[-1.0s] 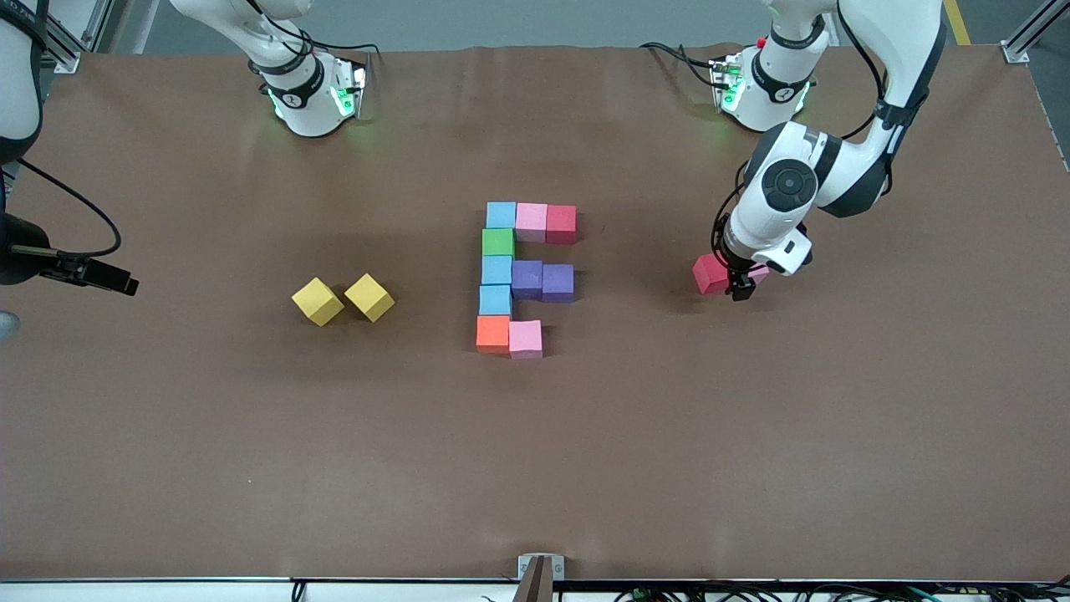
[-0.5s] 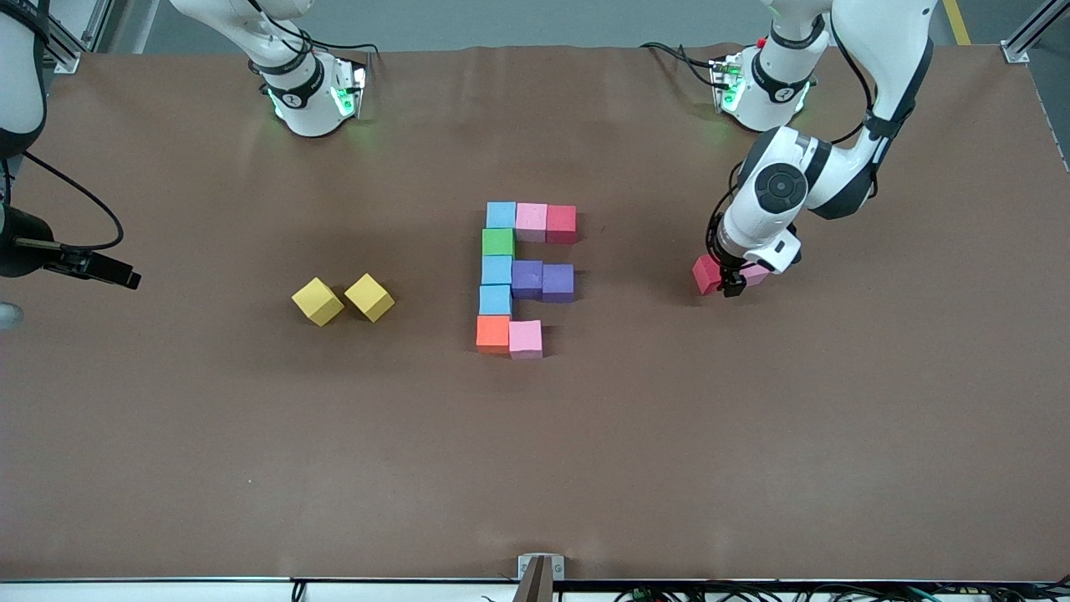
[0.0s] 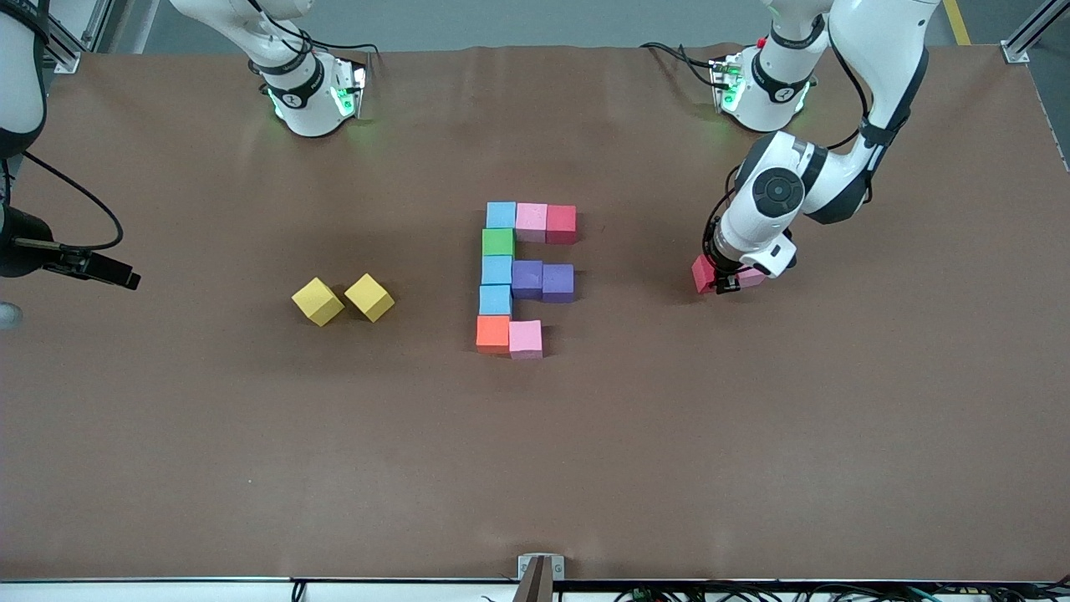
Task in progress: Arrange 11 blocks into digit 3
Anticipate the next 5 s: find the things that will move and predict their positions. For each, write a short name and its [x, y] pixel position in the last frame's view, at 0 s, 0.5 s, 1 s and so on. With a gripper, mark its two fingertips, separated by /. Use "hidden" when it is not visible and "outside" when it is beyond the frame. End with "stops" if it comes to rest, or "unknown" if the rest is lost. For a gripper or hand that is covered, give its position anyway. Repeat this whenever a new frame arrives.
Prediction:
red cube: [709, 274] [661, 306] [613, 333] [583, 343] [571, 344] [565, 346] stops
robot's left gripper: [717, 283]/[711, 258] [675, 314]/[671, 287] [611, 347]/[611, 320] [581, 353]/[582, 326] [571, 353]/[574, 327] [562, 357]/[565, 331] [561, 359]/[564, 333] [562, 359]/[563, 333] [557, 357]/[559, 331] [559, 368]/[560, 326] [569, 352]/[574, 306]
robot's right gripper: [77, 270]/[136, 283] [65, 249]/[125, 262] [60, 216]/[124, 227] [47, 186]/[113, 197] stops

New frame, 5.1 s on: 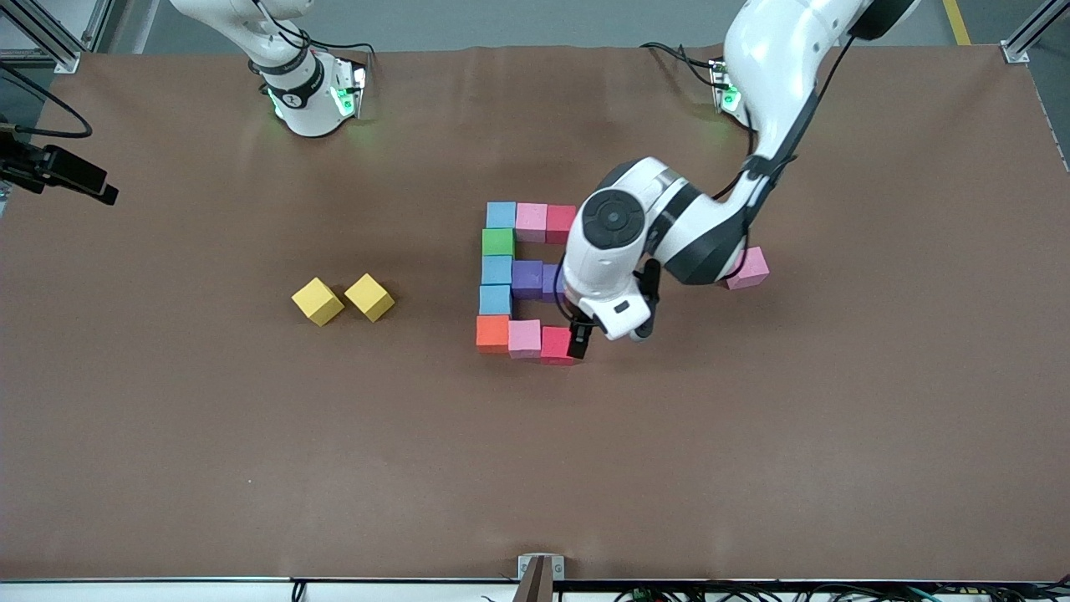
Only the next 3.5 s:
robot's left gripper: [576, 347]/[585, 300] [658, 327]/[697, 296] [755, 317]/[809, 310] [860, 289]/[923, 289] [925, 268]/[996, 270] [940, 269]/[1012, 269] stops
robot's right gripper: [48, 188]/[115, 199] [52, 189]/[118, 199] [48, 194]/[114, 204] [48, 194]/[114, 204] [48, 194]/[114, 204] [41, 193]/[109, 199] [35, 190]/[105, 194] [26, 167]/[98, 170]

